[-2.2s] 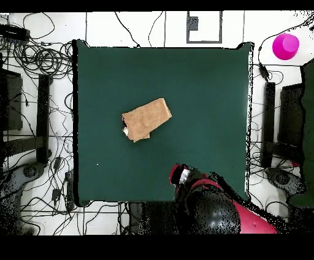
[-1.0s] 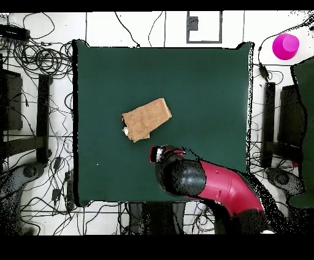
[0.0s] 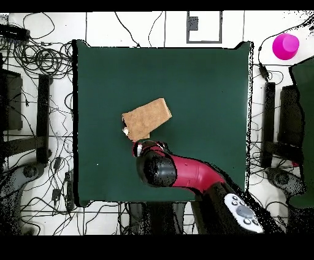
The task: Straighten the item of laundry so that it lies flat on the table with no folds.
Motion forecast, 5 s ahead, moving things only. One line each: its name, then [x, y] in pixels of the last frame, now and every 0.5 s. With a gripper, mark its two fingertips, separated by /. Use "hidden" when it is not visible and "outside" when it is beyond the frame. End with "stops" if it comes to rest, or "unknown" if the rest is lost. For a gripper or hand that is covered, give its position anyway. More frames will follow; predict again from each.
gripper: [143, 142]/[153, 142] [137, 140]/[147, 140] [138, 135]/[148, 134] [143, 127]/[153, 126] [149, 119]/[159, 119] [151, 118]/[160, 118] [150, 120]/[159, 120] stops

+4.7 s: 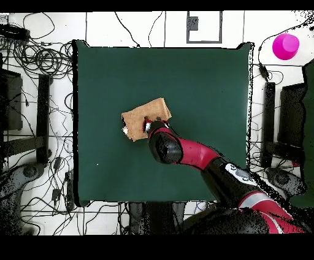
gripper: [149, 118]/[158, 119] [150, 119]/[158, 120] [154, 121]/[154, 121] [152, 121]/[156, 122] [156, 125]/[165, 127] [184, 124]/[193, 126] [184, 120]/[193, 121] [167, 114]/[175, 115] [157, 114]/[166, 115] [157, 114]/[162, 115] [159, 115]/[159, 115]

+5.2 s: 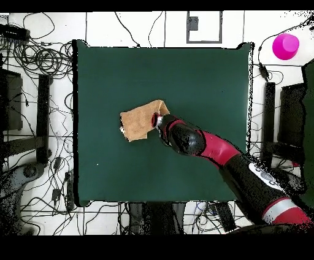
tan towel: [144, 120] [147, 138] [157, 159] [167, 174] [167, 179] [161, 182] [164, 189] [163, 185] [161, 179] [159, 176] [158, 170]
gripper: [159, 115]/[159, 115] [161, 147]/[161, 147] [168, 179]/[168, 179] [178, 183]/[178, 183] [180, 177]/[180, 177] [171, 184]/[171, 184] [170, 191]/[170, 191] [171, 188]/[171, 188] [171, 185]/[171, 185] [169, 184]/[169, 184] [167, 174]/[167, 174]

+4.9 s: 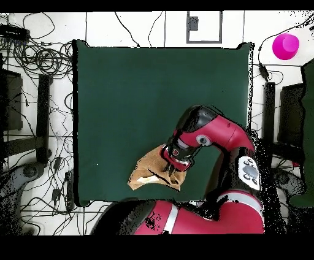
tan towel: [158, 170] [158, 169] [158, 163] [158, 151] [159, 140] [160, 135] stops
gripper: [168, 175]/[168, 175] [162, 170]/[162, 170] [158, 154]/[158, 154] [167, 119]/[167, 119] [166, 111]/[166, 111] [161, 108]/[163, 110] [158, 104]/[162, 112] [158, 103]/[163, 112] [163, 113]/[169, 122] [168, 126]/[174, 135] [176, 129]/[183, 137]

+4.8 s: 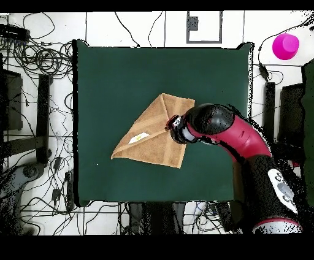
gripper: [172, 130]/[178, 138] [182, 124]/[188, 131] [182, 116]/[189, 123] [172, 114]/[178, 120] [160, 113]/[166, 120] [152, 112]/[158, 118] [154, 112]/[161, 118] [158, 109]/[166, 115] [166, 116]/[173, 121] [166, 121]/[172, 127] [155, 125]/[161, 131]

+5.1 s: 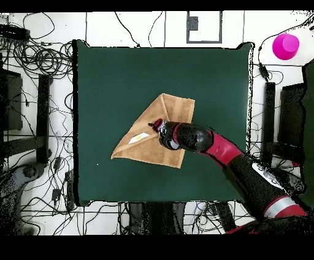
gripper: [152, 126]/[158, 132] [148, 127]/[155, 132] [150, 127]/[157, 132] [151, 130]/[159, 134] [154, 134]/[162, 138] [157, 139]/[165, 141] [161, 132]/[170, 133] [166, 126]/[176, 127] [173, 123]/[182, 125] [177, 125]/[185, 128] [171, 128]/[179, 131]

